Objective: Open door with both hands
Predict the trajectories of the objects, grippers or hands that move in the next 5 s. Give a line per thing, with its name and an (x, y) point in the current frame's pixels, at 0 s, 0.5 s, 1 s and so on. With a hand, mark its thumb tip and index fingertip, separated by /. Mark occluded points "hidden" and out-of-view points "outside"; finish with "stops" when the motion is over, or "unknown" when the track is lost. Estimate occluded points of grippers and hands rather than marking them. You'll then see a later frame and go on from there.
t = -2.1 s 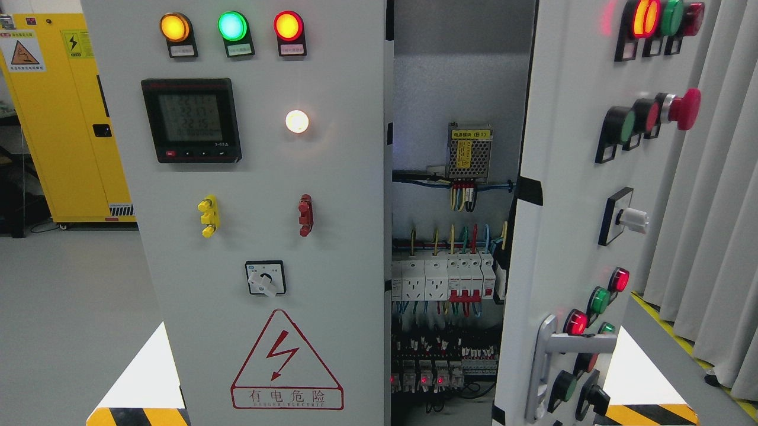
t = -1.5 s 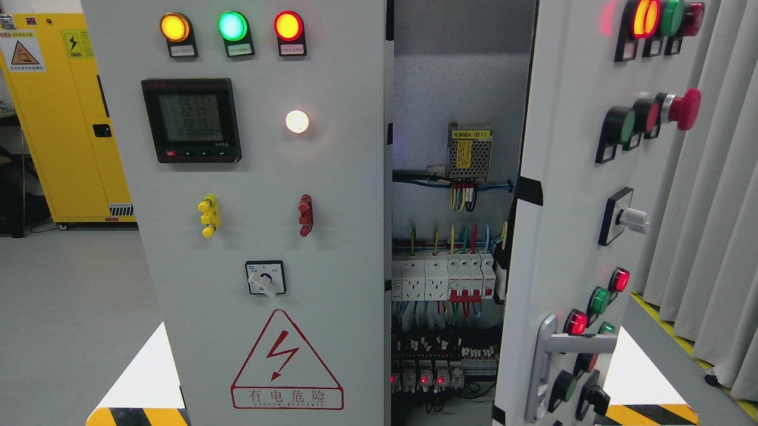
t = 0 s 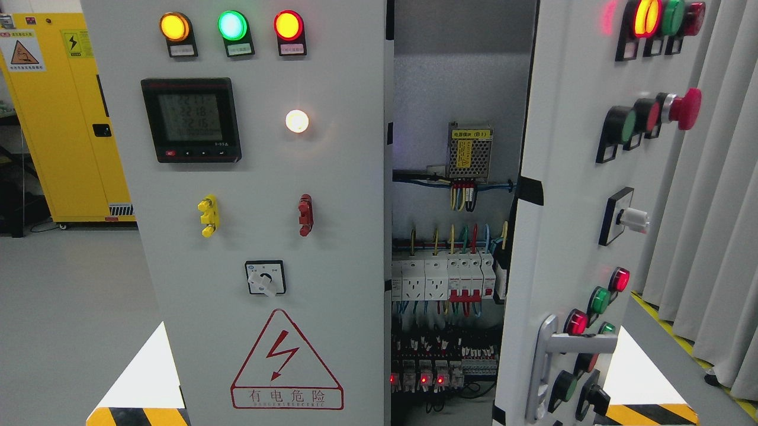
grey cabinet door with push buttons and handle: (589, 211) (589, 211) (589, 211) (589, 211) (589, 211) (589, 211) (589, 211) (595, 211) (627, 215) (659, 219) (686, 223)
left hand: outside outside outside (343, 425)/(405, 402) (374, 339)/(438, 308) (414, 263)/(483, 243) (459, 236)/(522, 225) (510, 227)/(572, 220) (560, 235)/(628, 228) (611, 242)/(684, 236) (666, 257)/(736, 249)

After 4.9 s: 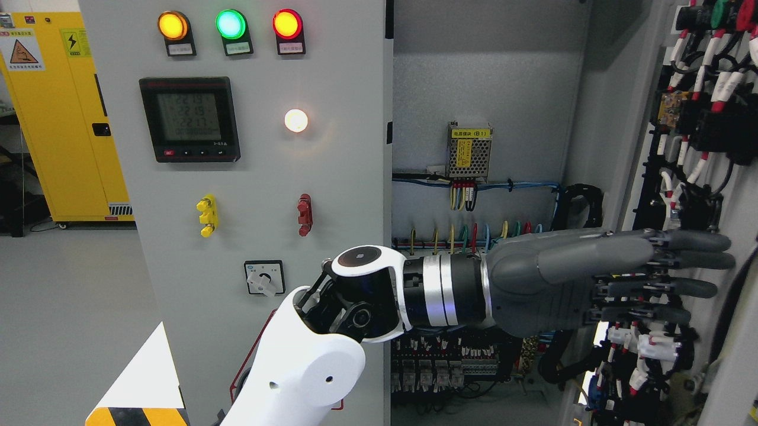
left hand: (653, 248)/(730, 243) (719, 284)/(757, 271) (757, 292)/(757, 270) (757, 301)/(757, 272) (757, 313)/(757, 280) (687, 305)/(720, 273) (616, 321)/(662, 285) outside outside outside outside

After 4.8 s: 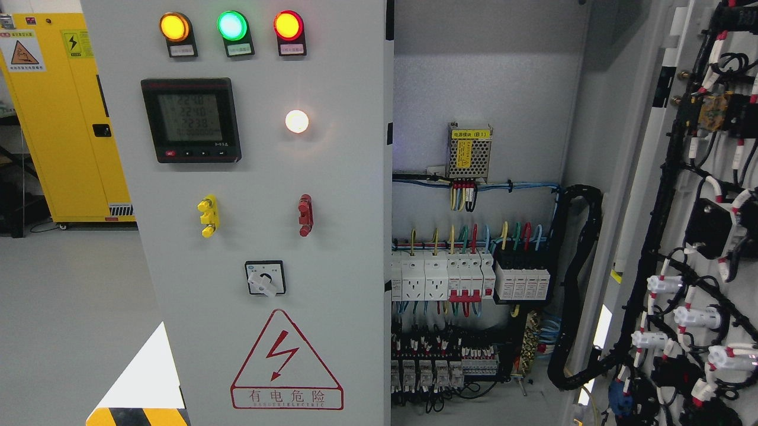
right hand: outside outside outside outside outside outside (423, 425)/(448, 359) (412, 390)/(438, 323) (395, 330)/(423, 268) (384, 282)/(415, 229) (384, 260)/(410, 220)

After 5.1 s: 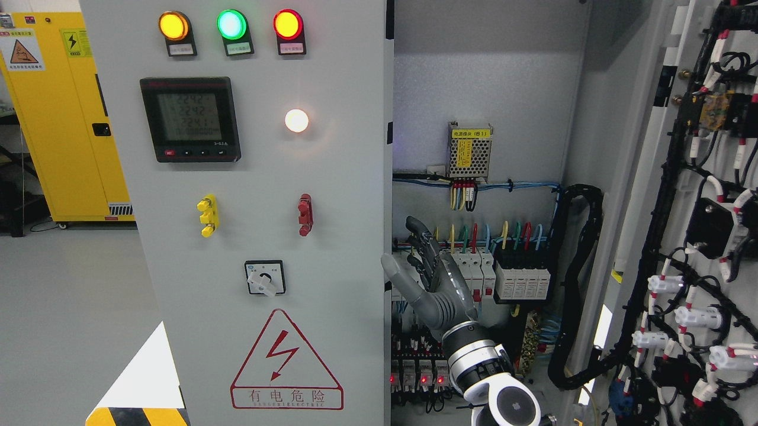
grey cabinet door with meter and warning sign: (258, 207) (258, 207) (258, 207) (258, 207) (258, 207) (258, 207) (258, 207) (258, 207) (258, 207) (251, 208) (232, 209)
right hand: (385, 257)/(409, 219) (387, 247)/(405, 213) (387, 243)/(393, 209) (388, 239)/(384, 207) (394, 235)/(379, 207) (397, 232)/(374, 207) (399, 230)/(372, 206) (399, 230)/(369, 205) (398, 228)/(366, 203) (399, 229)/(361, 201) (398, 237)/(351, 202)

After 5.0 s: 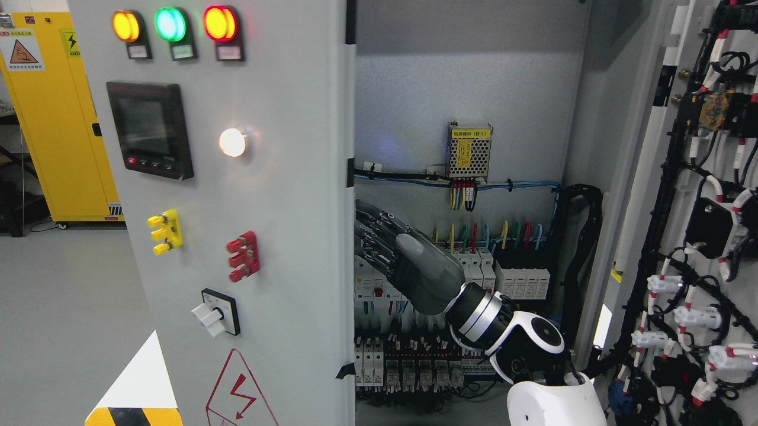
grey cabinet door with meter and warning sign: (232, 209) (130, 218) (72, 228) stops
right hand: (398, 237)/(351, 202) (398, 258)/(345, 222) (369, 304)/(312, 264) (315, 364)/(259, 323) (246, 415)/(191, 387) outside outside outside outside outside outside

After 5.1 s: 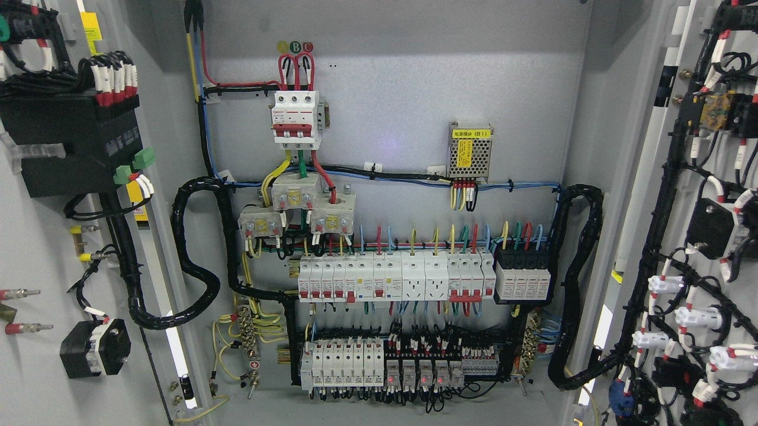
right hand: outside (290, 425)/(243, 422) (339, 425)/(316, 417) (412, 425)/(417, 418) outside outside outside outside outside outside outside

